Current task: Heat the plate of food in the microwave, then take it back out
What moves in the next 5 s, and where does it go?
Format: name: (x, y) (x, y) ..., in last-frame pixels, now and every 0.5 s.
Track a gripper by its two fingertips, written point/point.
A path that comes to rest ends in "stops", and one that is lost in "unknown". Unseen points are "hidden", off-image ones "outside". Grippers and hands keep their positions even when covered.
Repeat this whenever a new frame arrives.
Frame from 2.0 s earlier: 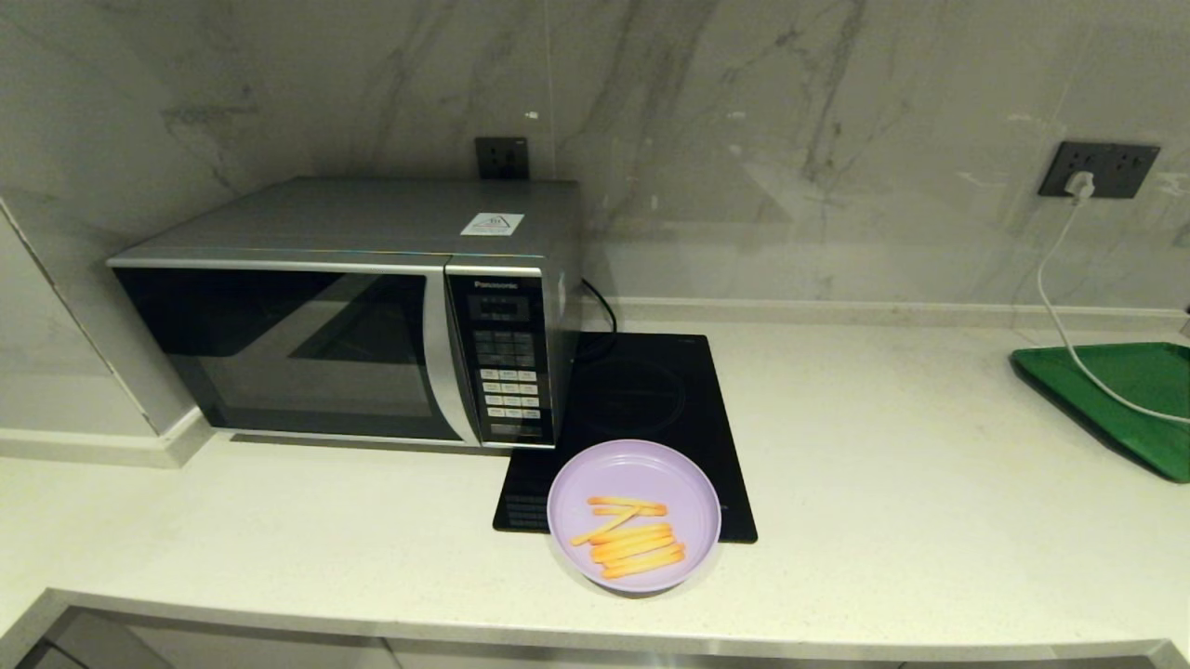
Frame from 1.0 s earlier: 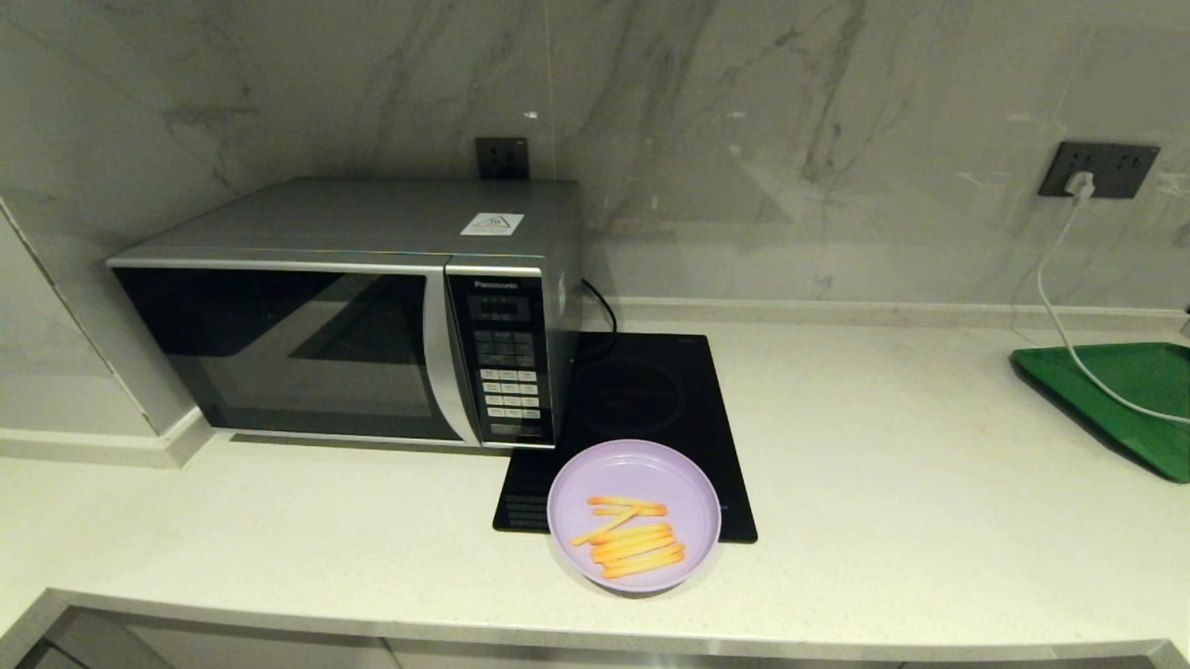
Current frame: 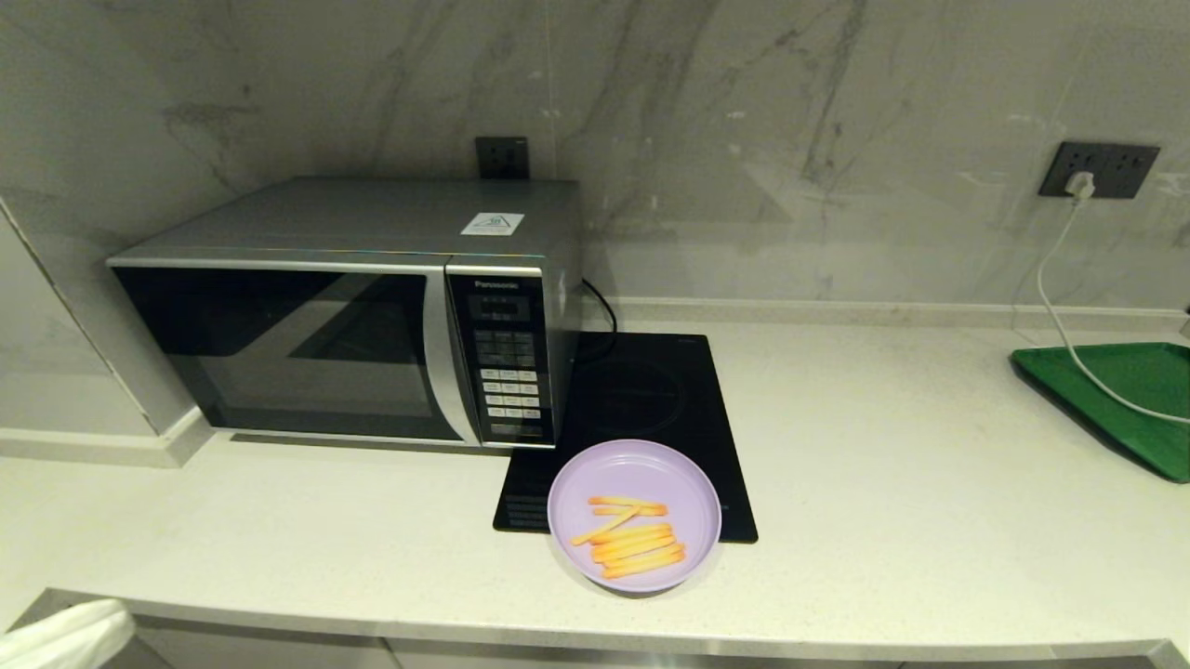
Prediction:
robot's left gripper: (122, 596)/(124, 599) (346, 558)/(346, 560) (359, 403)/(359, 404) (363, 400)/(362, 400) (382, 407)/(381, 406) (389, 421)/(375, 418) (405, 389)/(392, 409) (405, 371)/(393, 411) (416, 361)/(403, 412) (430, 372)/(417, 425) (429, 367)/(419, 424)

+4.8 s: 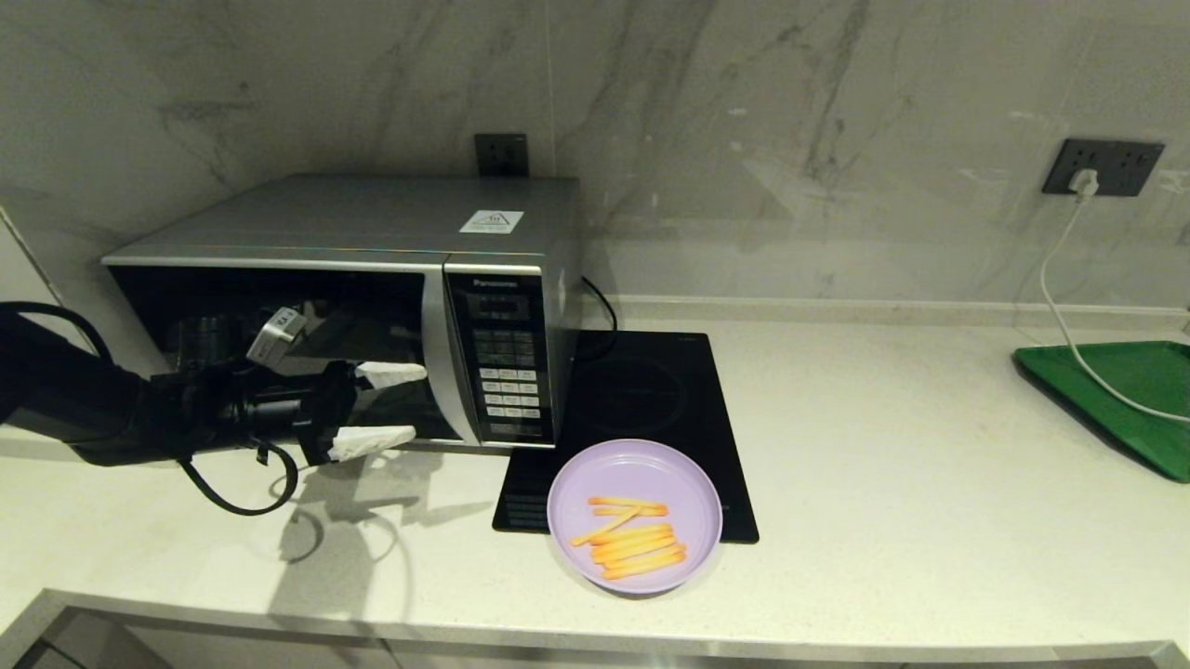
robot's left gripper: (431, 369)/(419, 425) (429, 366)/(419, 423) (432, 368)/(420, 425) (436, 370)/(424, 426) (448, 372)/(435, 430) (455, 378)/(442, 435) (463, 383)/(449, 439) (445, 404)/(428, 441) (437, 406)/(425, 444) (446, 387)/(441, 433) (444, 379)/(438, 420)

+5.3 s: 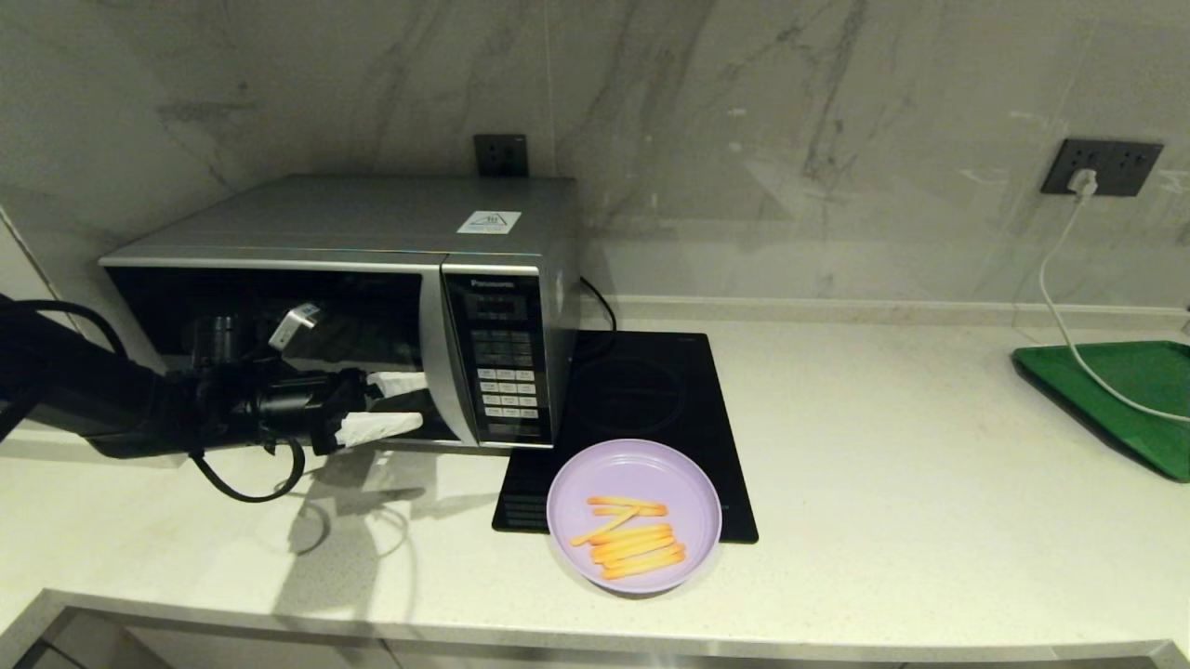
microwave door: (305, 351) (305, 353) (305, 353) (305, 353) (305, 353) (305, 353) (305, 353) (305, 353) (298, 364) (292, 375) (292, 375)
robot's left gripper: (441, 378)/(427, 414) (456, 391)/(440, 432) (467, 397)/(452, 439) (435, 419)/(416, 445) (397, 430)/(385, 452) (441, 391)/(431, 431) (457, 391)/(447, 429) (464, 392)/(452, 429) (448, 413)/(426, 431) (399, 440)/(384, 471) (263, 409)/(264, 446)

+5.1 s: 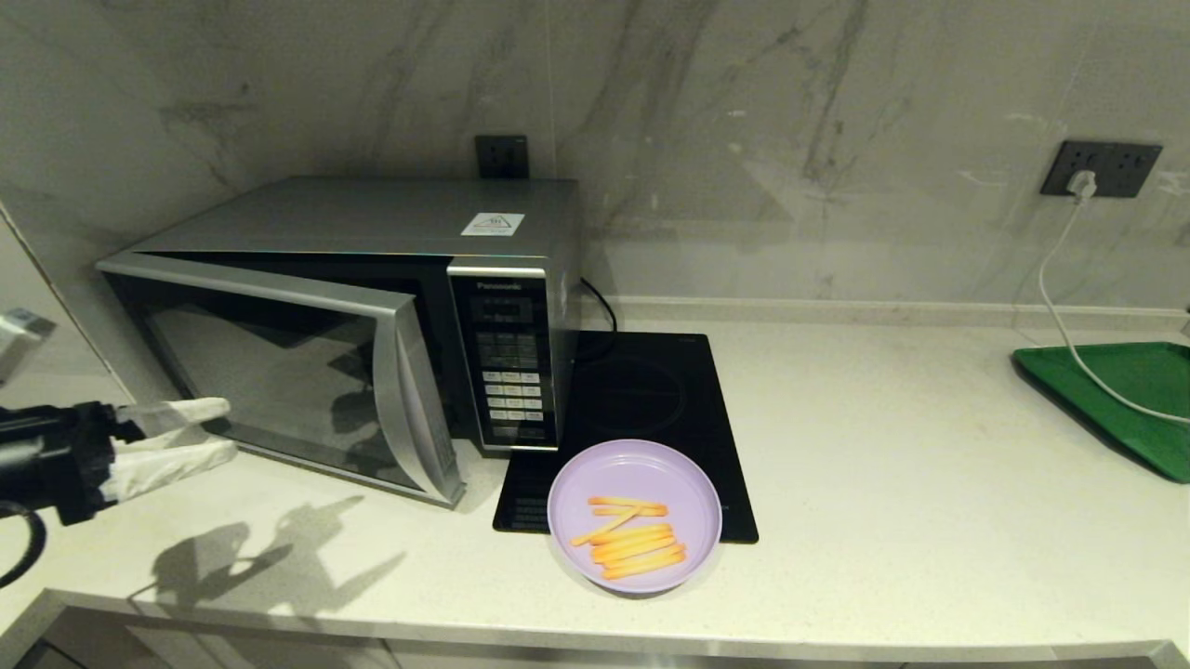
microwave door: (292, 375) (292, 375) (292, 375) (292, 375) (292, 375) (292, 375) (292, 375) (292, 375) (290, 377) (217, 423) (108, 489)
robot's left gripper: (238, 402)/(243, 441) outside/(70, 289) outside/(58, 233) (127, 101)/(183, 103) (241, 207)/(244, 207) (268, 220)/(272, 220) (328, 245)/(331, 244) (375, 248)/(377, 248) (385, 271)/(388, 271) (332, 327)/(335, 327) (223, 347)/(226, 347)

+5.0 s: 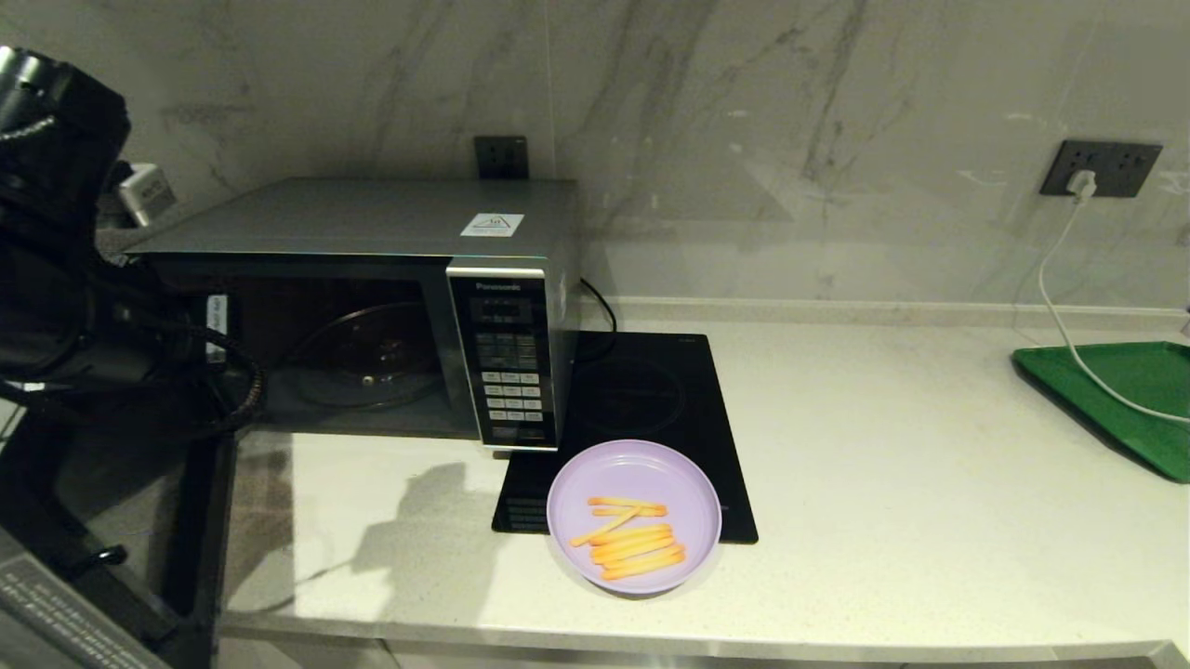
microwave door: (108, 489) (58, 480) (46, 473) stops
robot's left gripper: (223, 347)/(226, 347) (197, 349)/(201, 349) (310, 422)/(313, 422) (461, 497)/(473, 497) (487, 519)/(556, 518) (508, 494)/(589, 483) (487, 498)/(570, 485) (484, 508)/(570, 496) (489, 512)/(575, 502) (498, 519)/(584, 511) (521, 520)/(568, 516)

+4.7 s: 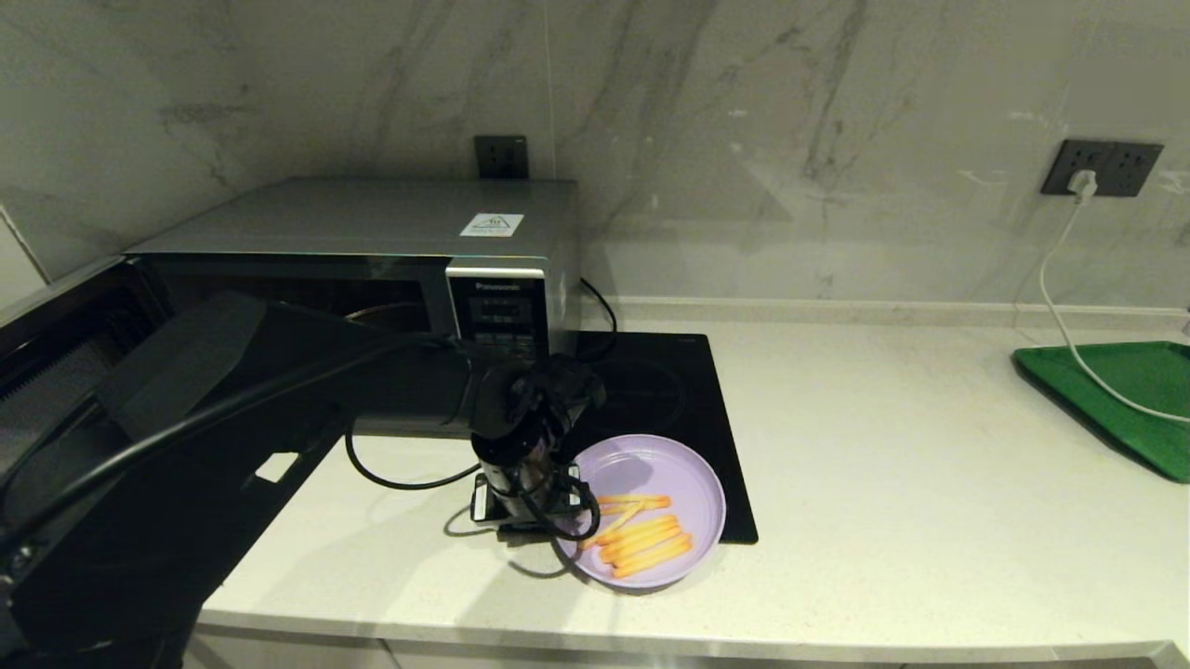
purple plate with fries: (638, 511) (630, 513) (637, 521) (643, 529) (632, 517) (575, 510) (472, 493) (366, 476) (311, 439) (327, 392) (354, 366)
robot's left gripper: (501, 521)/(583, 514) (531, 519)/(563, 516) (549, 513)/(556, 512) (561, 512)/(564, 512) (543, 508)/(546, 506) (482, 514)/(486, 512) (368, 532)/(372, 529) (245, 523)/(249, 519) (228, 485)/(231, 481) (271, 428)/(273, 425) (314, 402)/(315, 399)

